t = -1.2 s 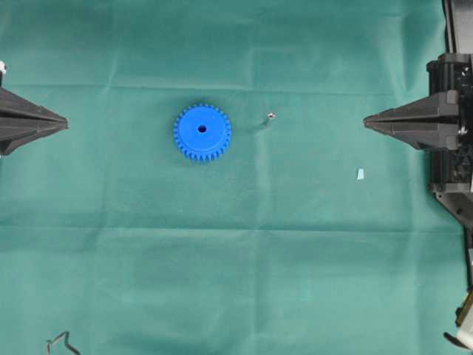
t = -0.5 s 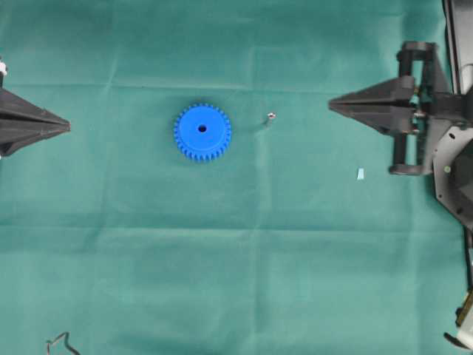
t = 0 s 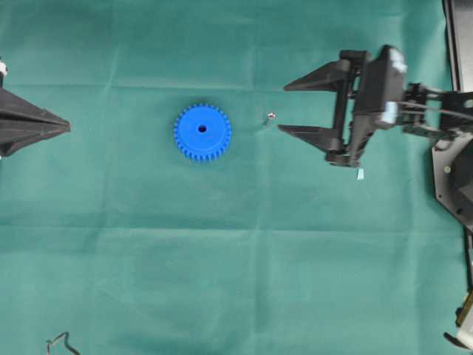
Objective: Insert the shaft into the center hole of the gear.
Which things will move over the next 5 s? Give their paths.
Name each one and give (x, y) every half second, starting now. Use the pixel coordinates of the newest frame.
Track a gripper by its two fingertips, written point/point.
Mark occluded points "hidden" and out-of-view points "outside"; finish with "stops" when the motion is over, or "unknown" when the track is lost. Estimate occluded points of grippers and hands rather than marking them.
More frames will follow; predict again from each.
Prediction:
small metal shaft: (270, 119) (270, 119) (270, 119) (272, 113) (275, 106) (253, 112) (225, 119) (207, 122) (203, 127) stops
robot's right gripper: (280, 129)/(288, 83) (262, 129)/(274, 92) (264, 125)/(272, 100) (267, 116)/(270, 109) (275, 108)/(278, 100) (275, 110)/(277, 102) (220, 122)/(222, 114) (206, 125)/(207, 117) (202, 130)/(203, 122) stops

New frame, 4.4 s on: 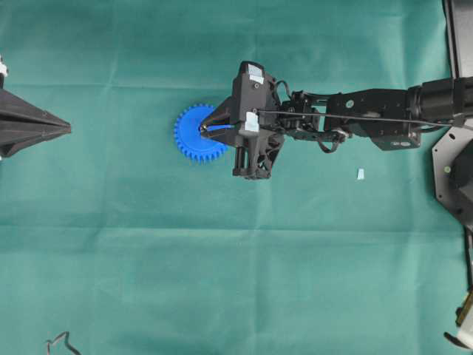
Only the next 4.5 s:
robot's right gripper: (201, 132)/(202, 124) (200, 132)/(201, 124) (199, 125)/(200, 117) (200, 129)/(201, 121) (198, 128)/(200, 120) (196, 122)/(198, 114) (195, 121)/(197, 113) (196, 122)/(198, 114) (198, 127)/(200, 119) (199, 126)/(201, 119)

